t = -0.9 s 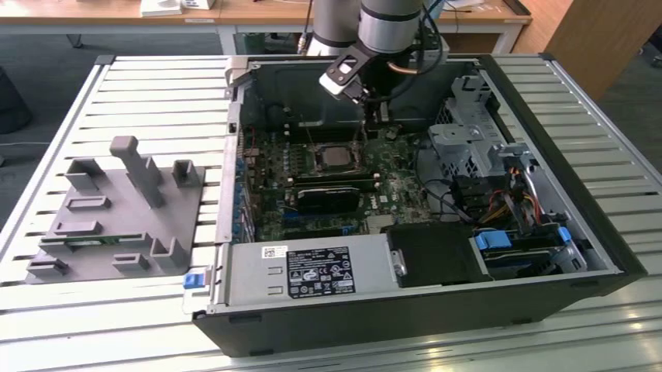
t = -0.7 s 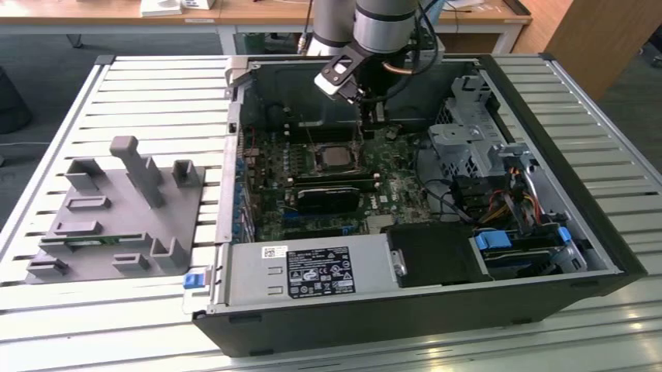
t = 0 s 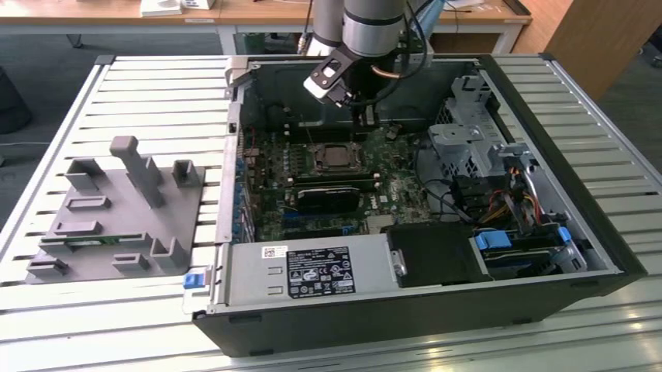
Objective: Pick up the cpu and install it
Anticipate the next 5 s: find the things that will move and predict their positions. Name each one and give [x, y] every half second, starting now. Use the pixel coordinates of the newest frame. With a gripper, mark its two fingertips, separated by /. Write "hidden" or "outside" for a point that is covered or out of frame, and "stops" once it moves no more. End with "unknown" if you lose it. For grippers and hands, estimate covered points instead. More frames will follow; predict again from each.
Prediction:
metal CPU socket lever: [353, 135] [349, 137] [345, 139] [342, 141] [339, 144] stops
gripper: [359, 145]/[359, 145] [351, 148]/[351, 148] [344, 150]/[344, 150] [338, 152]/[338, 152] [332, 155]/[332, 155] [327, 157]/[327, 157] [324, 163]/[324, 162] [325, 159]/[325, 158] [325, 157]/[325, 157] [328, 157]/[328, 156] [331, 156]/[331, 156]

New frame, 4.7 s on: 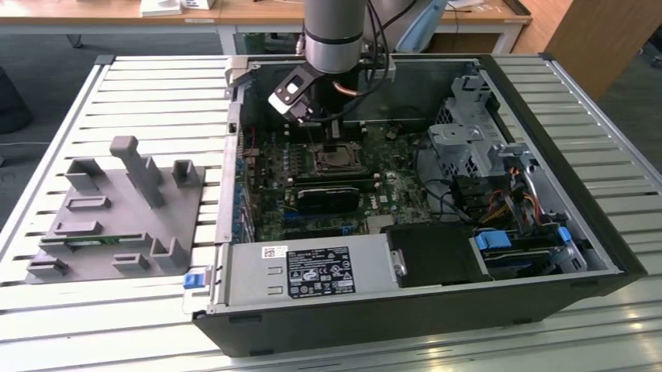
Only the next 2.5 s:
gripper: [330, 157]/[330, 156] [331, 156]/[331, 156] [332, 156]/[332, 156] [332, 154]/[332, 154] [332, 149]/[332, 149] [333, 143]/[333, 143]

